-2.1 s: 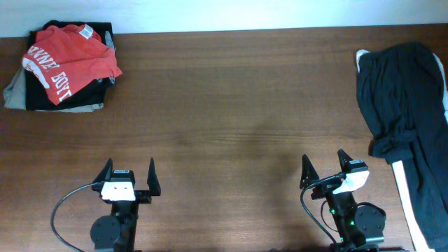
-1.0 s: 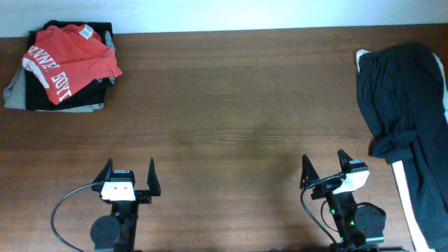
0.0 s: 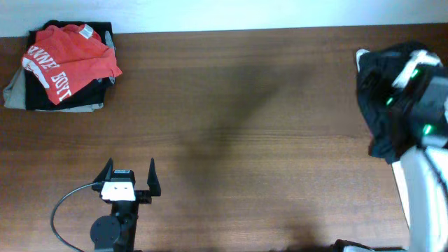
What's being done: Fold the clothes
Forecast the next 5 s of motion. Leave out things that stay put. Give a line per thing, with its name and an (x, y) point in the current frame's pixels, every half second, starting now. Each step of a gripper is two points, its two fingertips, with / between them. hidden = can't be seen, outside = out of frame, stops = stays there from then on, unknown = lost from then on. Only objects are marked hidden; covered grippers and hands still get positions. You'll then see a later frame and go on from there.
dark green Nike T-shirt: (412, 126) (412, 126) (412, 126) (412, 126) (333, 125) (259, 130) stops
white garment: (414, 140) (414, 140) (414, 140) (414, 140) (381, 120) (335, 102) (335, 102) (357, 111) (413, 135) stops
robot's left gripper: (112, 159)/(151, 159) (112, 159)/(151, 159) (112, 159)/(151, 159) (112, 159)/(151, 159) (112, 159)/(151, 159) (112, 159)/(151, 159) (113, 159)/(151, 159) (113, 159)/(151, 159) (113, 159)/(151, 159) (113, 159)/(151, 159) (153, 143)/(183, 155)
robot's right gripper: (363, 75)/(400, 88) (398, 119)/(416, 132) (396, 129)/(406, 136) (396, 135)/(399, 137) (254, 82)/(254, 82) (251, 87)/(271, 88) (323, 120)/(347, 137) (434, 49)/(434, 49) outside (341, 85)/(373, 98) (261, 107)/(292, 112)

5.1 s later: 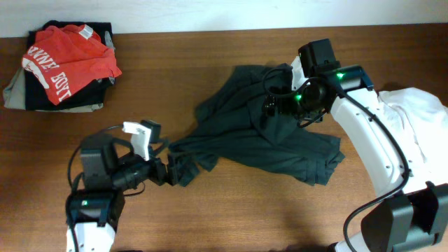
dark green Nike T-shirt: (259, 127) (259, 127) (260, 127) (243, 133) (225, 139) (218, 141) (218, 141) (229, 140) (232, 126) (233, 122) (234, 122)
robot's left gripper: (166, 138)/(191, 151) (162, 179)/(193, 176) (166, 180)/(193, 178) (174, 171)/(178, 171) (109, 146)/(109, 146) (105, 154)/(105, 154) (106, 154)/(106, 154) (107, 154)/(107, 154) (111, 151)/(111, 151) (115, 151)/(115, 151) (115, 154)/(115, 154)
robot's right gripper: (263, 108)/(295, 113) (262, 111)/(294, 116) (263, 110)/(294, 115) (263, 110)/(294, 115) (293, 111)/(327, 120) (295, 156)/(325, 165) (298, 161)/(312, 167) (321, 126)/(321, 126) (341, 75)/(368, 92) (271, 127)/(295, 131) (262, 123)/(287, 127)

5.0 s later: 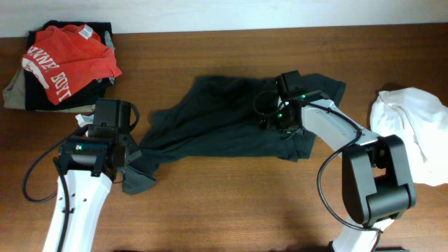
dark green Nike T-shirt: (234, 122) (234, 122) (235, 126) (235, 80) (237, 78) (246, 118) (252, 140) (251, 140) (238, 139) (231, 141) (235, 141)
robot's left gripper: (115, 154)/(115, 154) (115, 154)/(115, 154) (60, 141)/(60, 141) (103, 5)/(103, 5) (123, 108)/(123, 108) (130, 189)/(158, 181) (167, 131)/(193, 130) (174, 131)/(174, 131) (101, 156)/(109, 153) (150, 142)/(151, 142) (146, 152)/(153, 150)
robot's right gripper: (262, 123)/(287, 127) (281, 119)/(285, 119) (394, 87)/(395, 87) outside (366, 93)/(366, 94) (375, 152)/(408, 175) (361, 146)/(395, 169) (361, 146)/(395, 168) (360, 140)/(393, 162) (317, 151)/(317, 151) (339, 164)/(339, 164)

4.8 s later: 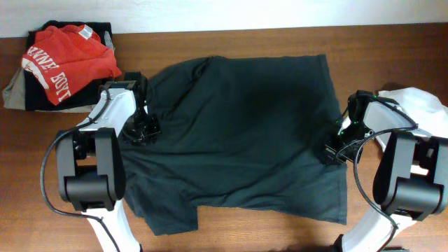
dark green Nike T-shirt: (231, 141) (241, 142) (242, 143) (242, 143) (239, 145) (232, 149) stops
robot's left gripper: (148, 143)/(153, 142) (135, 146)/(145, 142) (147, 186)/(147, 186) (129, 181)/(134, 178) (146, 181)/(146, 181) (134, 137)/(152, 129) (171, 95)/(171, 95) (162, 100)/(162, 100) (131, 90)/(133, 89) (164, 76)/(182, 75) (167, 66)/(169, 66)
robot's right gripper: (326, 163)/(326, 163) (368, 154)/(368, 154) (332, 155)/(332, 155) (359, 171)/(359, 171) (341, 164)/(341, 164) (338, 111)/(353, 119) (307, 103)/(308, 103) (309, 101)/(310, 101) (328, 99)/(328, 99) (294, 80)/(316, 89) (302, 83)/(309, 85)

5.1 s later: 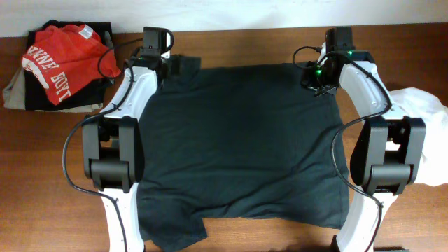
dark green Nike T-shirt: (234, 147) (231, 146) (231, 146) (231, 146) (231, 146) (231, 146) (231, 146) (231, 146) (229, 156) (228, 166) (228, 168)
robot's left gripper: (154, 64)/(180, 64) (139, 53)/(163, 52) (141, 63)/(160, 64) (153, 63)/(153, 63) (153, 64)/(153, 64) (153, 64)/(153, 64) (153, 64)/(153, 64) (142, 55)/(142, 55) (128, 101)/(128, 101) (129, 121)/(129, 121) (125, 130)/(125, 130)
robot's right gripper: (302, 83)/(309, 85) (302, 82)/(309, 85) (302, 82)/(309, 85) (305, 72)/(312, 75) (321, 63)/(327, 65) (314, 61)/(325, 63) (321, 63)/(326, 64) (336, 68)/(336, 68) (348, 93)/(348, 93) (329, 93)/(329, 93) (352, 114)/(352, 114)

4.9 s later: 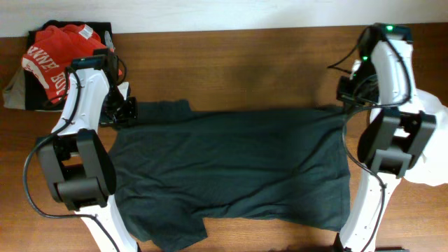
dark green Nike T-shirt: (228, 167) (227, 170) (227, 170) (226, 170) (223, 160) (219, 144) (217, 137) stops
robot's left gripper: (128, 127)/(128, 127) (126, 147)/(126, 147) (123, 128)/(130, 127) (153, 145)/(153, 145) (144, 100)/(144, 100) (108, 65)/(135, 55) (125, 72)/(161, 63) (119, 128)/(161, 122) (128, 135)/(168, 130) (128, 135)/(168, 130) (124, 135)/(164, 129)
robot's right gripper: (342, 114)/(342, 114) (347, 130)/(348, 130) (336, 125)/(360, 133) (326, 138)/(326, 138) (320, 98)/(321, 98) (346, 47)/(380, 60) (327, 92)/(365, 106) (332, 125)/(370, 138) (321, 137)/(356, 149) (321, 136)/(356, 148) (324, 118)/(358, 130)

